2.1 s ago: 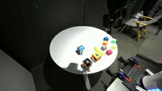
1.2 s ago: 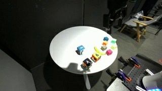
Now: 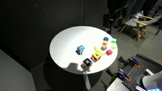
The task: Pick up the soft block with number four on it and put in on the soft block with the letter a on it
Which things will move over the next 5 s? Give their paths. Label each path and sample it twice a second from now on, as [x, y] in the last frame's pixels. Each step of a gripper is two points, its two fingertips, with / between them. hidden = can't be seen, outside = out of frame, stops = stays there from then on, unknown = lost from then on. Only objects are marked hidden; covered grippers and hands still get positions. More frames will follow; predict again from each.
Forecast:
gripper: [120, 27]/[110, 33] [119, 26]/[109, 32] [110, 25]/[101, 29] [101, 27]/[93, 30] [96, 30]/[89, 33] [93, 34]/[87, 37] [92, 35]/[85, 38] [92, 35]/[85, 38] [91, 37]/[85, 39] [88, 41]/[82, 43] [88, 43]/[82, 45]

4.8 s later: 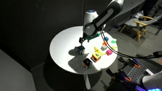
gripper: [88, 42]/[82, 45] [88, 43]/[82, 46] [87, 45]/[81, 48] [86, 46]/[80, 49] [86, 47]/[80, 49] [86, 47]/[80, 50] [86, 47]/[80, 50] [85, 48]/[81, 50] [85, 48]/[84, 49] [86, 47]/[86, 47] [86, 45]/[86, 45]

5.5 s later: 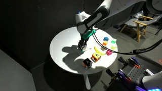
blue soft block with number four: [82, 46] [85, 48] [89, 49] [91, 50] [90, 53] [89, 55] [88, 57] [87, 59] [87, 59] [86, 60] [85, 60]
gripper: [86, 44]/[86, 44] [90, 44]/[90, 44] [94, 45]/[93, 45] [96, 48]/[96, 48] [95, 50]/[95, 50] [94, 52]/[93, 52] [92, 54]/[92, 55] [93, 54]/[91, 56] [94, 52]/[89, 57] [94, 50]/[88, 57] [93, 48]/[87, 54]

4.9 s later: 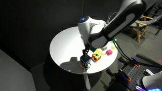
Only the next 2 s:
gripper: [93, 49]/[88, 55] [92, 46]/[86, 51] [95, 45]/[88, 49] [98, 44]/[92, 49] [99, 44]/[92, 48]

